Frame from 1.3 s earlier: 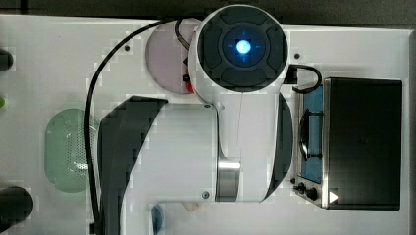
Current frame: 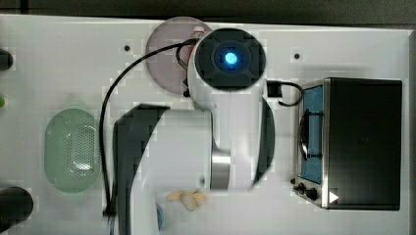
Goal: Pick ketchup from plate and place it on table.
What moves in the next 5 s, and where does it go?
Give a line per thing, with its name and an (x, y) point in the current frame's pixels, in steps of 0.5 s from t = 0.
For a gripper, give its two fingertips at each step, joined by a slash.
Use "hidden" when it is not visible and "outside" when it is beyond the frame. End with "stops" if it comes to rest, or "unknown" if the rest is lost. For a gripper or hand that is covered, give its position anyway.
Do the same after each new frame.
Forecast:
red ketchup bottle: (194, 60) hidden hidden hidden hidden hidden hidden (197, 50) hidden (229, 91) (225, 119)
gripper: (229, 121)/(199, 95) (223, 108)/(193, 90) (220, 93)/(189, 83) (219, 78)/(190, 72) (216, 73)/(189, 70) (210, 71)/(185, 69) (208, 67)/(190, 65) (210, 66)/(191, 63) (227, 69)/(203, 65) (243, 94)/(218, 86) (231, 138)/(211, 132)

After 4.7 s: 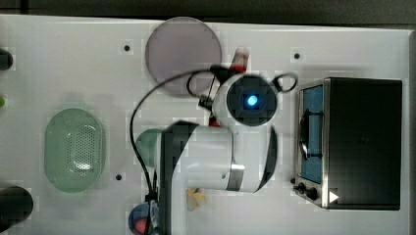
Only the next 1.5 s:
red ketchup bottle: (229, 91) (224, 126) (223, 130) hidden
gripper: (237, 115)/(216, 108) (228, 147)/(210, 141) (233, 139)/(210, 132) (235, 116)/(206, 107)

